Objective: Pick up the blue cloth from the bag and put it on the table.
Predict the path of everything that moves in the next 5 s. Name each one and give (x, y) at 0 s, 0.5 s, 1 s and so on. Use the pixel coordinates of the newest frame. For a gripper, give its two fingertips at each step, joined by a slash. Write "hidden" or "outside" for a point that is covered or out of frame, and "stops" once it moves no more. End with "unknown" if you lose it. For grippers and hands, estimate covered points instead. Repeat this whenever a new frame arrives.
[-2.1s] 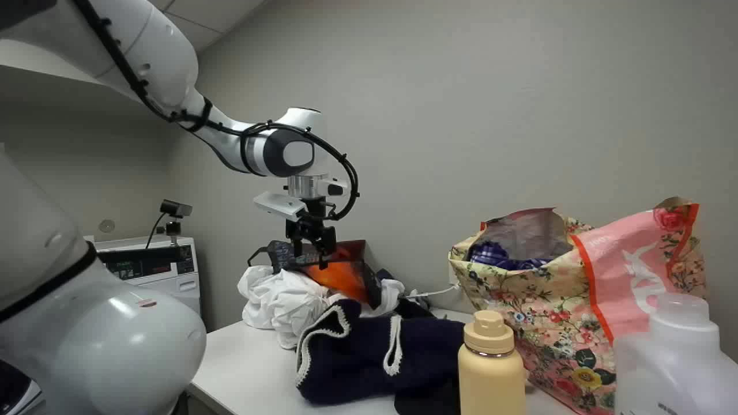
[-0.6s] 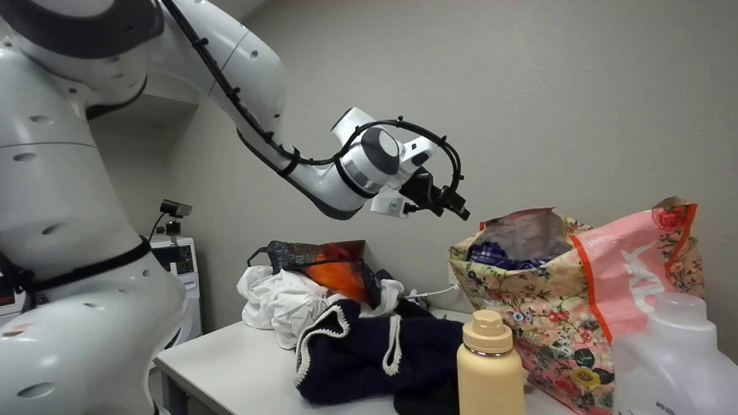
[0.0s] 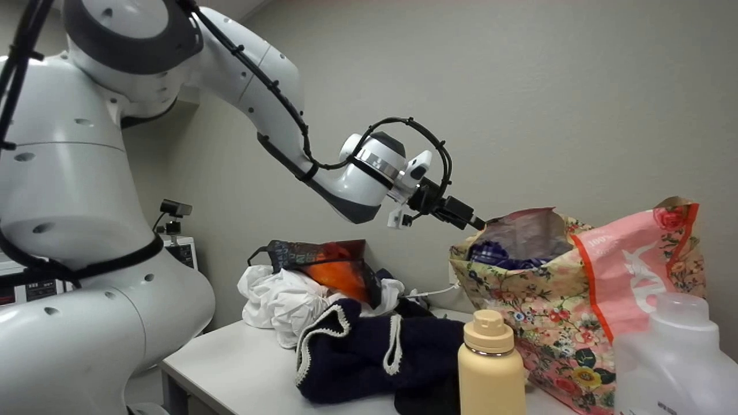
blue plaid cloth: (507, 263) (507, 263) (509, 264) (510, 264) (512, 259) (512, 236) (504, 202) (486, 158) (453, 143) (413, 154) (388, 152)
gripper: (481, 225)/(463, 225) (486, 247)/(471, 247) (505, 272)/(491, 269) (506, 275)/(501, 273) (511, 268)/(510, 268) (512, 214)/(511, 213) (495, 143)/(493, 143) (476, 52)/(474, 52) (426, 29)/(424, 28) (365, 51)/(364, 49) (349, 32)/(347, 31)

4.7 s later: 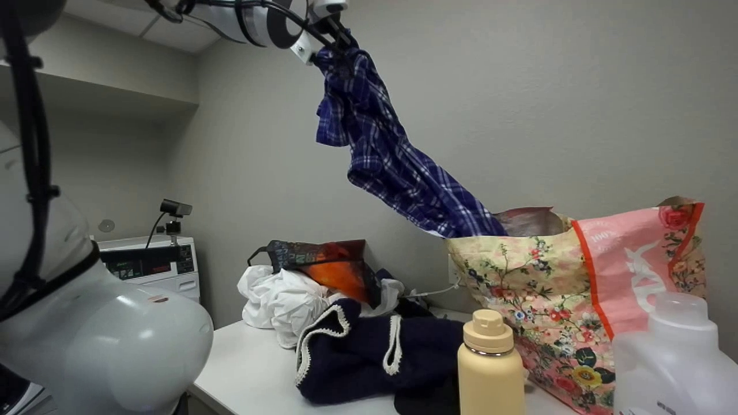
blue plaid cloth: (394, 159) (382, 145) (373, 167) (365, 207) (364, 246) (378, 282) (390, 301) stops
gripper: (351, 46)/(350, 45) (349, 21)/(347, 19) (349, 13)/(347, 12) (339, 75)/(338, 74) (338, 167)/(337, 166) (378, 248)/(376, 248) (434, 304)/(423, 301) (430, 269)/(414, 261) (425, 264)/(413, 250) (433, 249)/(426, 241) (429, 252)/(428, 252)

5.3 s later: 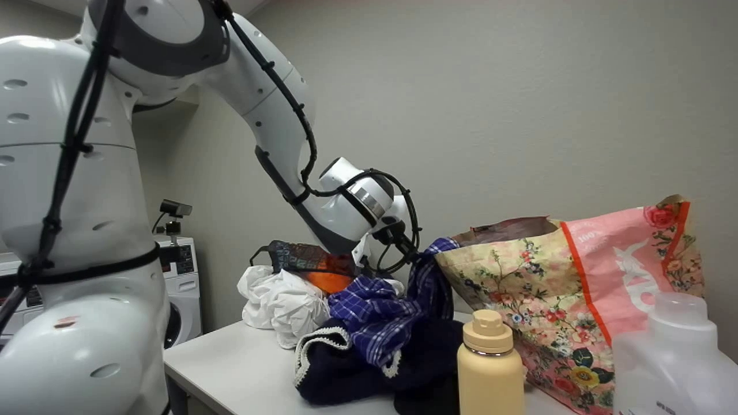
blue plaid cloth: (387, 304) (386, 301) (382, 297) (376, 304) (362, 315) (349, 326) (344, 334) (350, 338) stops
gripper: (422, 263)/(422, 262) (410, 247)/(409, 247) (355, 249)/(354, 249) (369, 273)/(369, 272) (328, 303)/(327, 302) (268, 309)/(267, 309) (267, 308)/(266, 308) (334, 301)/(334, 301) (393, 293)/(387, 291) (384, 287)/(367, 283) (395, 259)/(374, 257)

